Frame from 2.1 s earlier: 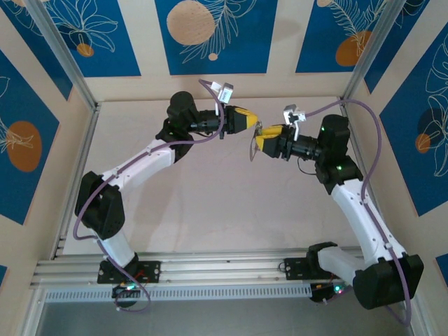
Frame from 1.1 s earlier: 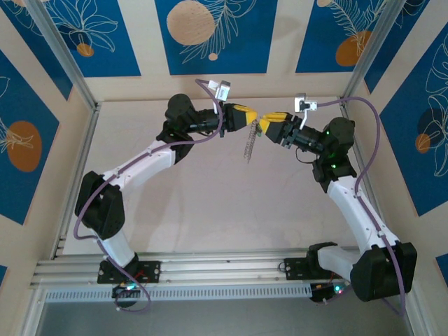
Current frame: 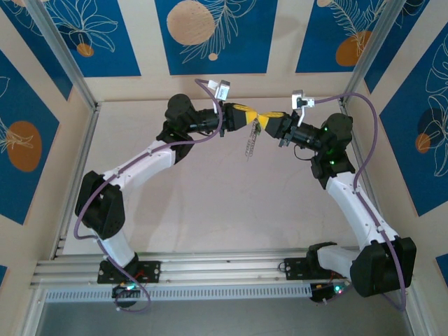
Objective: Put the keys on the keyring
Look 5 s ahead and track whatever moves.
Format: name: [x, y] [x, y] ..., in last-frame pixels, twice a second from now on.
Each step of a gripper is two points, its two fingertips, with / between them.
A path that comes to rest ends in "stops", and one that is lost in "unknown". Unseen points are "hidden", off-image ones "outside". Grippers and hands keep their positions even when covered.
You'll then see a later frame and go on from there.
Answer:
large metal keyring with loops: [251, 141] [251, 140] [250, 139] [248, 139] [246, 139] [242, 142] stops
robot's left gripper: [257, 114]/[257, 114] [257, 114]/[257, 114] [248, 116]/[249, 123] [238, 112]/[239, 122] [241, 117]/[241, 124] [243, 116]/[243, 122] [245, 115]/[244, 119] [245, 117]/[244, 119] [245, 119]/[244, 121] [246, 122]/[246, 122] [248, 124]/[247, 126]
robot's right gripper: [259, 117]/[259, 116] [258, 117]/[258, 116] [258, 111]/[258, 111] [254, 109]/[254, 109] [251, 116]/[251, 116] [246, 120]/[246, 119] stops

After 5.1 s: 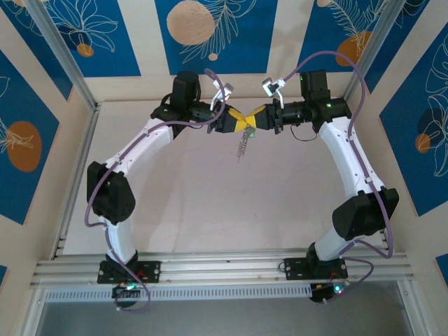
large metal keyring with loops: [244, 143] [247, 141] [253, 138] [252, 134] [249, 137] [250, 138] [248, 141] [247, 143] [250, 140] [244, 141] [243, 144]
green-capped key: [251, 130] [252, 128] [254, 124] [256, 119] [259, 120] [259, 120] [259, 122] [258, 123] [258, 125] [253, 127] [247, 130]
robot's left gripper: [248, 124]/[247, 126] [250, 123]/[250, 123] [251, 119]/[251, 119] [254, 115]/[254, 115] [257, 118]/[257, 118] [258, 119]/[258, 119] [257, 119]/[257, 119] [257, 119]/[257, 119] [256, 120]/[256, 120] [248, 117]/[248, 117] [242, 125]/[242, 125]
robot's right gripper: [246, 120]/[246, 120] [248, 118]/[249, 115] [266, 135]/[272, 130] [262, 133]/[269, 129] [256, 123]/[262, 118] [256, 125]/[256, 125] [252, 129]/[253, 129] [253, 131]/[254, 130] [265, 134]/[271, 131] [273, 135]/[279, 134] [279, 133]/[285, 135]

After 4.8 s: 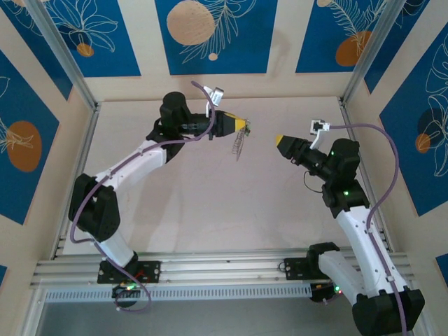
robot's right gripper: [277, 136]/[284, 137] [266, 123]/[271, 123] [255, 121]/[259, 118] [250, 117]/[254, 115] [252, 113]/[255, 109] [248, 113]/[250, 110] [247, 114]/[248, 111] [247, 114]/[247, 113] [247, 116]/[247, 115] stops

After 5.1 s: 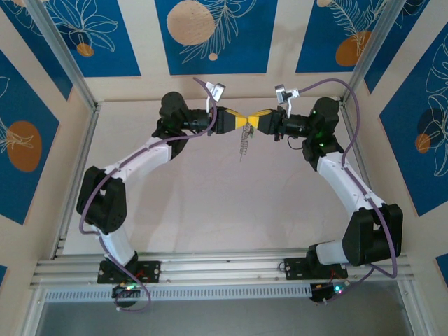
robot's right gripper: [249, 118]/[249, 118] [249, 121]/[249, 121] [249, 121]/[250, 121] [261, 124]/[266, 121] [250, 131]/[257, 126] [260, 117]/[262, 113] [256, 124]/[255, 119] [253, 123]/[253, 119] [251, 121]/[251, 120] [260, 120]/[259, 116] [255, 123]/[255, 119]

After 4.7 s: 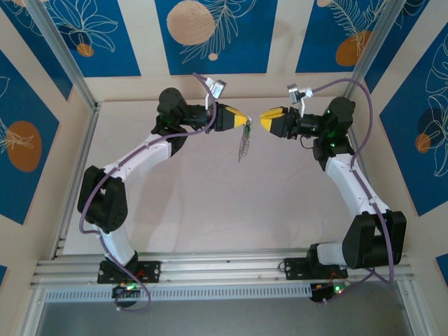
robot's right gripper: [260, 121]/[260, 116] [252, 124]/[252, 119] [251, 121]/[251, 121] [252, 121]/[252, 121] [249, 124]/[249, 124] [256, 129]/[257, 126] [260, 123]/[261, 117] [256, 121]/[255, 114] [254, 120]/[254, 115] [254, 120]/[254, 118] [255, 121]/[255, 121]

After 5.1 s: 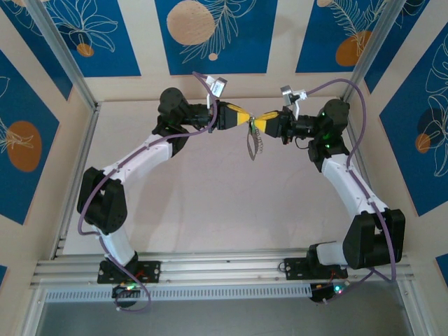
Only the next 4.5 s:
large metal keyring with loops: [254, 141] [245, 137] [247, 137] [247, 133] [244, 134] [240, 136] [237, 138] [235, 139] [230, 136] [242, 133]
green-capped key: [253, 127] [248, 126] [250, 121] [250, 120] [250, 120] [250, 119] [250, 118] [249, 119] stops
robot's right gripper: [255, 121]/[255, 121] [251, 125]/[251, 124] [252, 131]/[254, 129] [256, 127]/[265, 123] [248, 126]/[258, 121] [247, 119]/[253, 116] [244, 123]/[245, 123] [242, 125]/[243, 125] [238, 128]/[238, 128] [245, 128]/[249, 125]

